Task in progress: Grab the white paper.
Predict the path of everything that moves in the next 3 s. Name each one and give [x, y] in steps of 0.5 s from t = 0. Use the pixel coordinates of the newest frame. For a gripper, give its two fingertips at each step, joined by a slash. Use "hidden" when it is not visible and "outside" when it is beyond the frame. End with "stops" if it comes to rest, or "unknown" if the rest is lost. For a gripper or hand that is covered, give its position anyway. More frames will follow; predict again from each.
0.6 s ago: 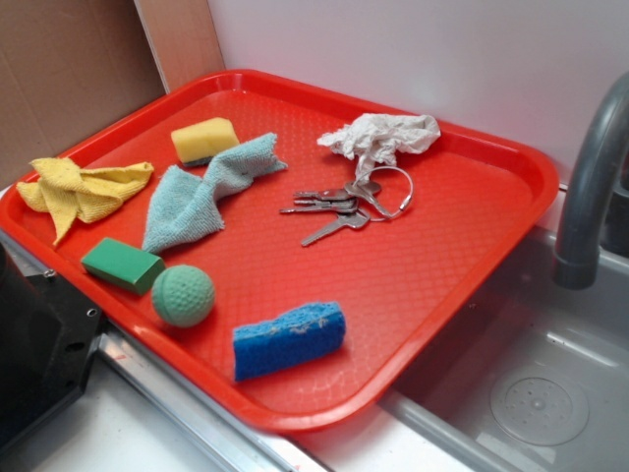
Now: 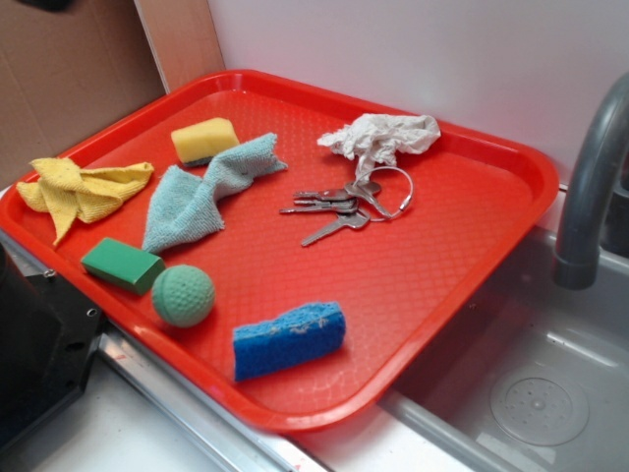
crumpled white paper: [379, 139] [379, 139] [379, 139] [379, 139] [375, 142] [344, 135] [272, 98]
robot's right gripper: [42, 9]/[98, 31] [257, 97]/[318, 112] [259, 95]/[321, 109] [324, 111]/[393, 121] [357, 137]/[421, 152] [358, 160]/[391, 167] [226, 56]/[248, 59]

